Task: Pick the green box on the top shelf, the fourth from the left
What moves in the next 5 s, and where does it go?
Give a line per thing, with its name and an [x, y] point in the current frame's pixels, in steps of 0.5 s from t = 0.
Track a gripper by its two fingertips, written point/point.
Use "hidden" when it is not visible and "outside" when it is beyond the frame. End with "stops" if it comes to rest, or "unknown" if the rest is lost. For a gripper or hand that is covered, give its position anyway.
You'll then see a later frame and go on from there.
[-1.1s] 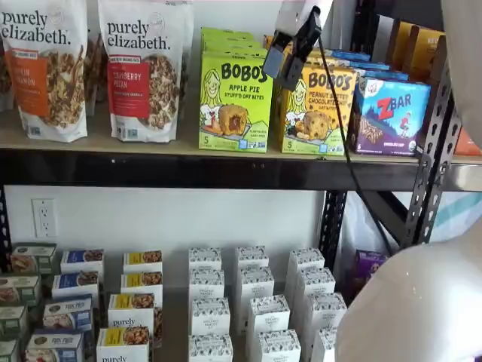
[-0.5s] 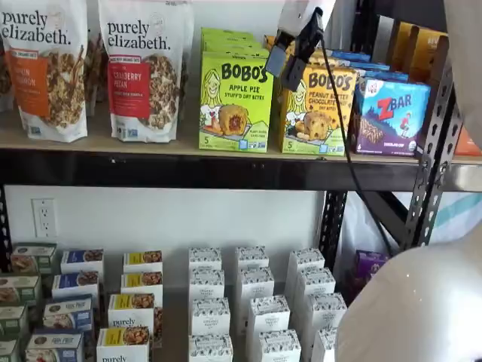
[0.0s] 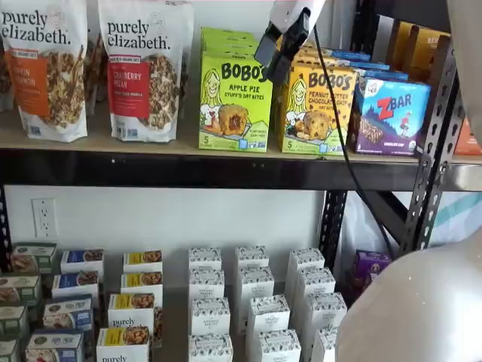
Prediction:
robot gripper: [273, 81]/[261, 63] [269, 75]/[258, 55] [264, 69]/[255, 48] [263, 69]/[255, 47] [264, 75]/[255, 54] [264, 80]/[255, 59] [263, 83]/[255, 60] [262, 86]/[254, 61] [261, 89]/[254, 62] stops

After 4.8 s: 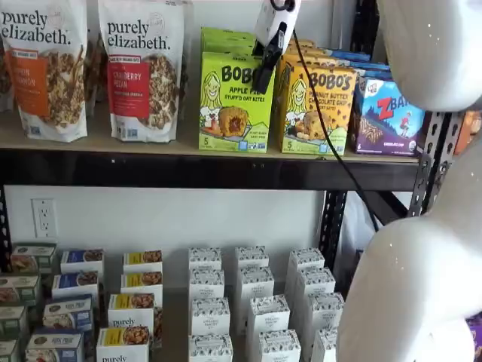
green Bobo's apple pie box: [236, 103] [236, 103] [236, 103] [236, 103] [237, 102] [238, 102] [242, 101] [246, 101] [249, 99] [253, 96] [263, 100]
robot gripper: [259, 92]/[255, 65] [258, 92]/[255, 66] [257, 92]/[255, 68] [257, 92]/[255, 70] [255, 91]/[255, 70] [256, 87]/[256, 67] [258, 80]/[257, 60] [260, 76]/[259, 56] [265, 73]/[263, 53] [269, 71]/[267, 50] [279, 74]/[276, 53]

